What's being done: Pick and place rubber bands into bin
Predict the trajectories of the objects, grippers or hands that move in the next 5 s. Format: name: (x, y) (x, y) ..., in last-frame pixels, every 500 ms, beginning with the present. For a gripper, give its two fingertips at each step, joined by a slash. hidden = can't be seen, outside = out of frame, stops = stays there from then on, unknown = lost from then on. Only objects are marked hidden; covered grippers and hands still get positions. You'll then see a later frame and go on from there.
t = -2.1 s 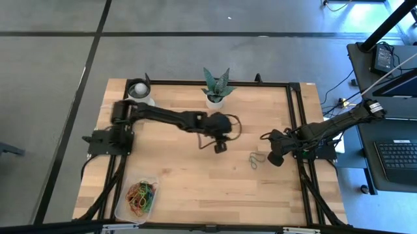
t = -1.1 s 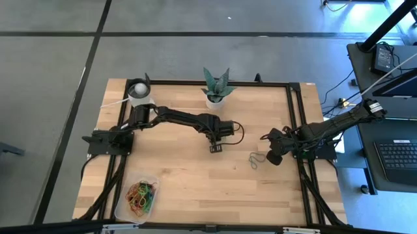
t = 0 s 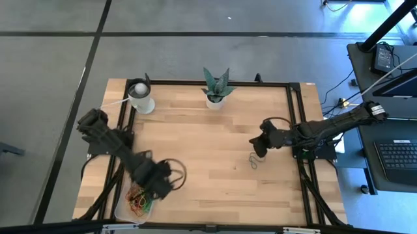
robot's left gripper: (150, 177)/(150, 177) (136, 193)/(136, 194) (141, 189)/(141, 189) (143, 185)/(143, 185) (144, 187)/(144, 188) (137, 183)/(139, 189) (135, 182)/(137, 187) (154, 170)/(156, 172) (182, 157)/(183, 158) (190, 145)/(191, 146) (197, 138)/(198, 139)
robot's right gripper: (250, 142)/(250, 142) (235, 153)/(235, 153) (221, 162)/(221, 162) (221, 162)/(221, 162) (221, 162)/(221, 162) (221, 162)/(221, 162) (234, 164)/(234, 164) (263, 160)/(263, 158) (267, 162)/(269, 155) (256, 164)/(258, 157) (254, 158)/(255, 153)

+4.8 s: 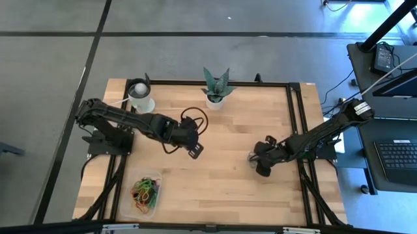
grey rubber band: (256, 160) (256, 160) (255, 161) (255, 162) (254, 162) (254, 162) (248, 161) (237, 148) (231, 132) (230, 129) (230, 129)
robot's left gripper: (194, 141)/(195, 142) (197, 128)/(198, 129) (197, 124)/(198, 125) (197, 125)/(198, 125) (197, 124)/(198, 125) (197, 124)/(198, 125) (202, 124)/(203, 124) (211, 120)/(215, 127) (227, 117)/(232, 130) (230, 117)/(235, 130) (232, 121)/(235, 130)
robot's right gripper: (254, 161)/(256, 154) (253, 154)/(254, 154) (253, 150)/(253, 150) (253, 157)/(253, 153) (254, 158)/(255, 155) (255, 157)/(255, 156) (247, 158)/(247, 158) (235, 144)/(235, 144) (227, 124)/(227, 123) stops

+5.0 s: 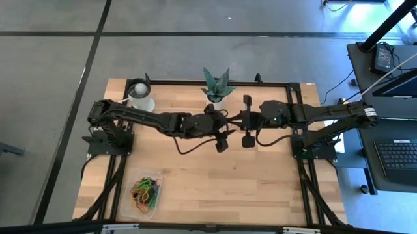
grey rubber band: (230, 129) (231, 129) hidden hidden hidden hidden hidden hidden hidden (147, 191) (147, 191)
robot's left gripper: (232, 121)/(235, 130) (234, 128)/(234, 128) (226, 128)/(226, 128) (197, 136)/(197, 136) (159, 170)/(159, 170) (144, 189)/(144, 189) (141, 190)/(142, 195) (146, 183)/(147, 189) (177, 158)/(177, 158) (206, 129)/(206, 129) (191, 113)/(191, 113)
robot's right gripper: (225, 121)/(225, 121) (226, 122)/(226, 122) (230, 120)/(231, 112) (233, 123)/(235, 116) (229, 136)/(232, 131) (212, 150)/(213, 149) (200, 162)/(200, 162) (207, 162)/(207, 162) (222, 157)/(222, 157) (244, 137)/(244, 137) (246, 137)/(246, 137)

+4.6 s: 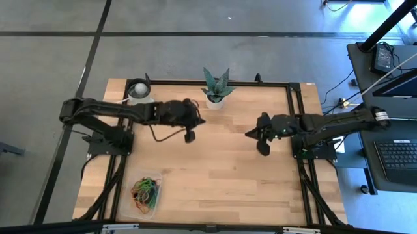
robot's left gripper: (206, 123)/(206, 123) (187, 113)/(188, 113) (176, 118)/(176, 118) (170, 125)/(170, 125) (165, 124)/(165, 124) (165, 125)/(165, 125) (167, 129)/(167, 129) stops
robot's right gripper: (245, 135)/(245, 135) (246, 137)/(246, 137) (242, 127)/(242, 126) (243, 127)/(243, 127) (243, 127)/(243, 127) (244, 128)/(244, 128) (244, 129)/(244, 129) (251, 129)/(251, 129) (262, 131)/(262, 131) (262, 134)/(262, 134) (262, 135)/(262, 134)

